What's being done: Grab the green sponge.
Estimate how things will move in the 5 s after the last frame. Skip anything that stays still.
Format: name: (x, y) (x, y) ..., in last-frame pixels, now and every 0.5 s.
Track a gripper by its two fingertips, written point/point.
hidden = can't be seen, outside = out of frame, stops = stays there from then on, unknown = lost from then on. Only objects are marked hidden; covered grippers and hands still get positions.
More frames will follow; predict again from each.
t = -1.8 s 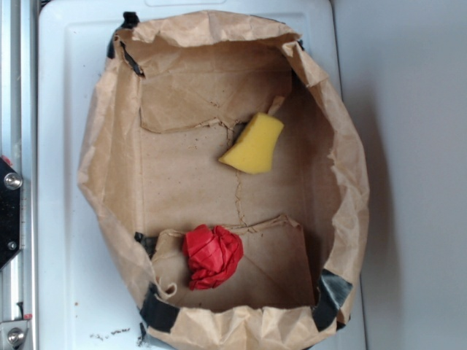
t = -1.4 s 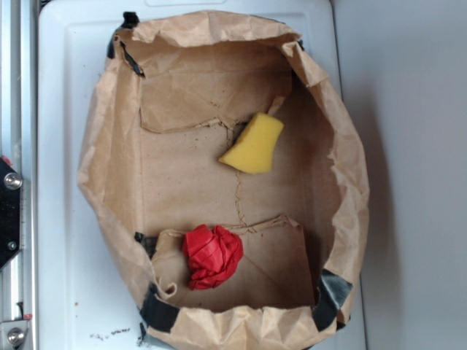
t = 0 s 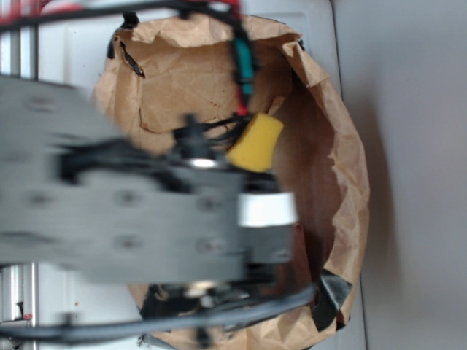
black gripper: (186, 197)/(186, 252) (226, 195)/(226, 247) (250, 193)/(250, 244) (236, 159)/(247, 213) (228, 144)/(258, 193) (241, 146)/(275, 186) (250, 149)/(283, 182) (248, 148)/(282, 182) (243, 140)/(277, 175) (233, 133)/(268, 167) (224, 131)/(258, 163)

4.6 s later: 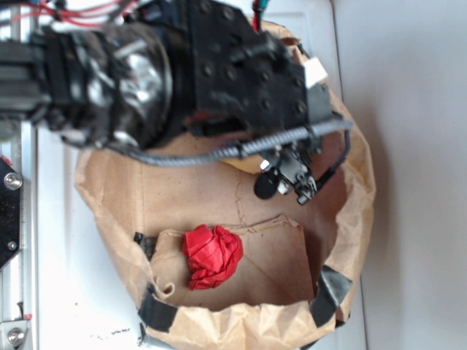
black gripper: (228, 133)/(264, 166) (223, 130)/(257, 162) (220, 129)/(254, 160) (221, 129)/(258, 157) (225, 129)/(261, 156) (227, 128)/(263, 156) (230, 133)/(269, 164) (233, 139)/(276, 169) (235, 139)/(278, 164) (237, 141)/(271, 161) (237, 144)/(262, 158)

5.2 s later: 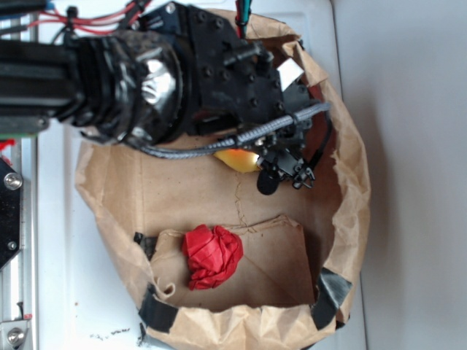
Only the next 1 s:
yellow sponge: (249, 144) (232, 142) (222, 142)
black gripper: (236, 144)/(258, 157) (219, 143)/(241, 158) (209, 143)/(233, 161)

